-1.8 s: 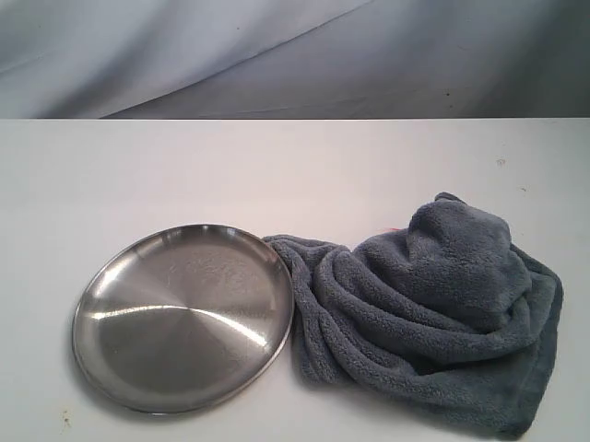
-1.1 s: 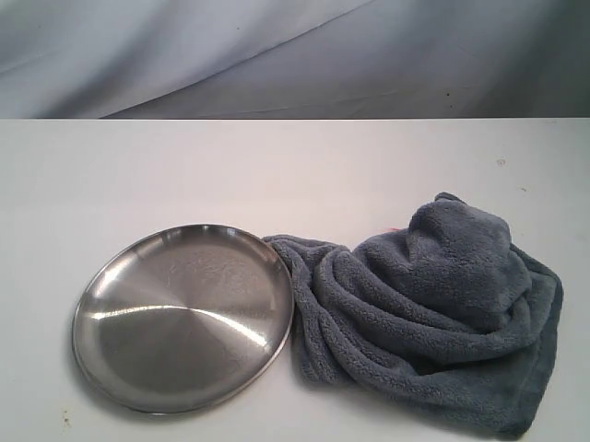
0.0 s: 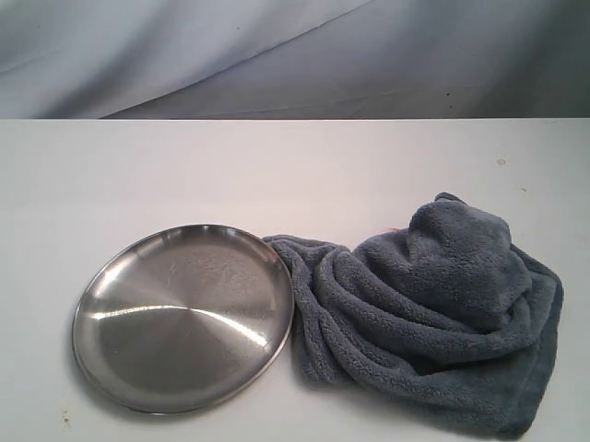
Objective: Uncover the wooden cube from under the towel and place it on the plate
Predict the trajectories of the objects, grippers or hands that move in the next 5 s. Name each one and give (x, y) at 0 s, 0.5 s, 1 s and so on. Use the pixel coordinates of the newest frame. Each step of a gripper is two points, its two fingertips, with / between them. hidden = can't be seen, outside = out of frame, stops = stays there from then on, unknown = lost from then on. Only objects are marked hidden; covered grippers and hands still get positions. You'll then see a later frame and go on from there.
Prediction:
robot's right gripper: outside (567, 265)/(567, 265) (519, 212)/(519, 212) (406, 244)/(406, 244) (370, 257)/(370, 257) (392, 201)/(392, 201) (353, 176)/(353, 176) (250, 183)/(250, 183) (173, 274)/(173, 274) (222, 352)/(222, 352) (376, 338)/(376, 338)

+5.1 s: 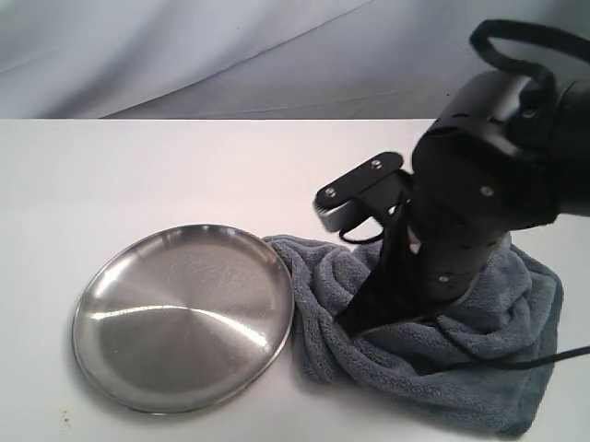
robot's right gripper: (401, 315)/(401, 315) (445, 171)/(445, 171) (294, 163)/(294, 163) (212, 237)/(212, 237) (236, 304)/(236, 304) (299, 319)/(299, 319) (365, 329)/(365, 329) (427, 287)/(427, 287) (472, 221)/(472, 221) (448, 237)/(471, 235) (426, 225)/(497, 219)

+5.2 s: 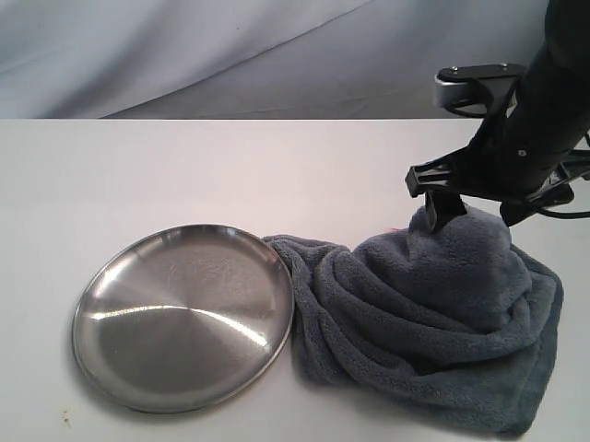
grey towel: (429, 317) (429, 319) (429, 319) (429, 314) (433, 276) (436, 220) (417, 180) (386, 154) (356, 129) (347, 169) (342, 200)
robot's right gripper: (430, 228)/(500, 220) (424, 264)/(484, 257) (455, 258)/(461, 258) (463, 241)/(468, 240) (491, 155)/(497, 154) (495, 8)/(502, 9) outside outside outside (343, 71)/(347, 71) (346, 157)/(350, 157)

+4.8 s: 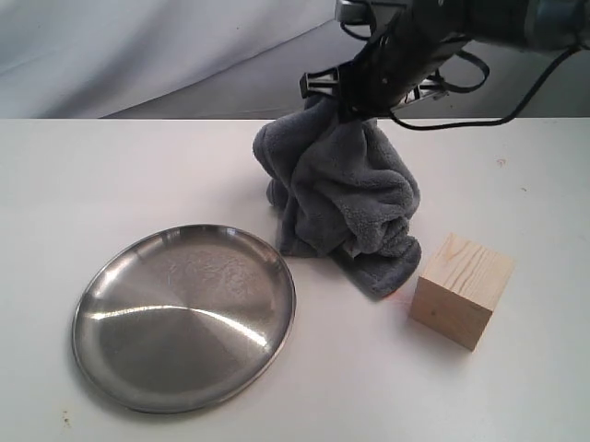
grey towel: (342, 193) (342, 209) stops
robot's right gripper: (344, 118)/(348, 118) (346, 201)/(350, 201) (315, 220)/(376, 219) (326, 143)/(399, 144) (361, 186)/(419, 152) (434, 248)/(481, 192) (445, 278)/(491, 221) (438, 283)/(476, 229) (437, 294)/(472, 239) (438, 290)/(472, 235) (435, 298)/(469, 244)

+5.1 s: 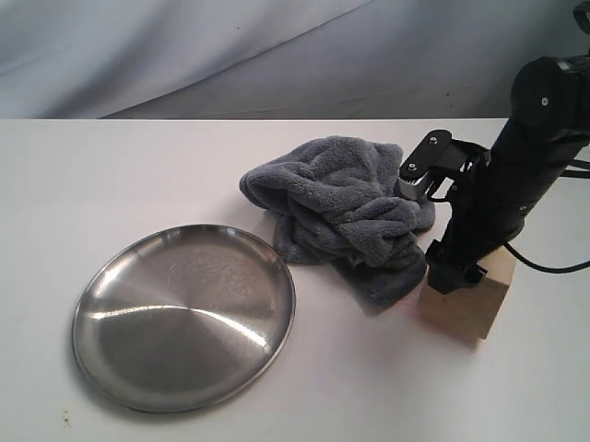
wooden cube: (466, 284) (466, 278) (462, 277) (454, 293) (454, 293) (454, 293) (453, 293) (453, 293) (453, 293) (435, 274) (367, 275)
robot's right gripper: (436, 296)/(470, 243) (434, 295)/(470, 244) (427, 283)/(473, 239) (419, 273)/(487, 252) (406, 286)/(476, 255) (418, 282)/(490, 244) (412, 299)/(482, 264) (413, 314)/(484, 282) (419, 312)/(480, 288) (408, 278)/(477, 263) (315, 285)/(385, 264)

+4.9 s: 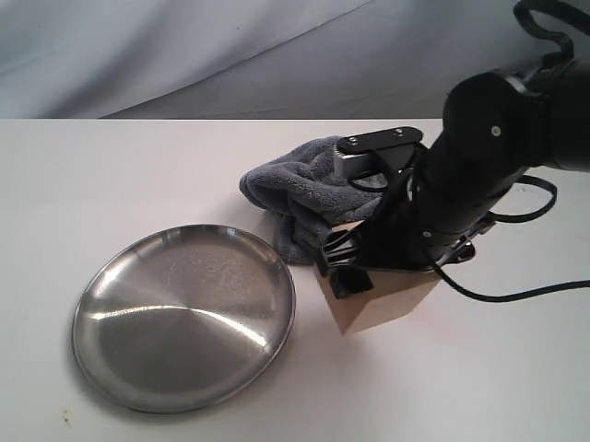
wooden cube: (379, 275) (318, 275) (258, 274) (208, 274) (202, 279) (196, 283) stops
robot's right gripper: (340, 290)/(409, 270) (224, 279)/(294, 253) (162, 286)/(232, 264) (165, 285)/(233, 263) (148, 279)/(228, 255) (150, 283)/(230, 259) (148, 252)/(228, 230) (213, 227)/(215, 226) (256, 264)/(256, 264) (309, 280)/(309, 280) (336, 293)/(336, 293)

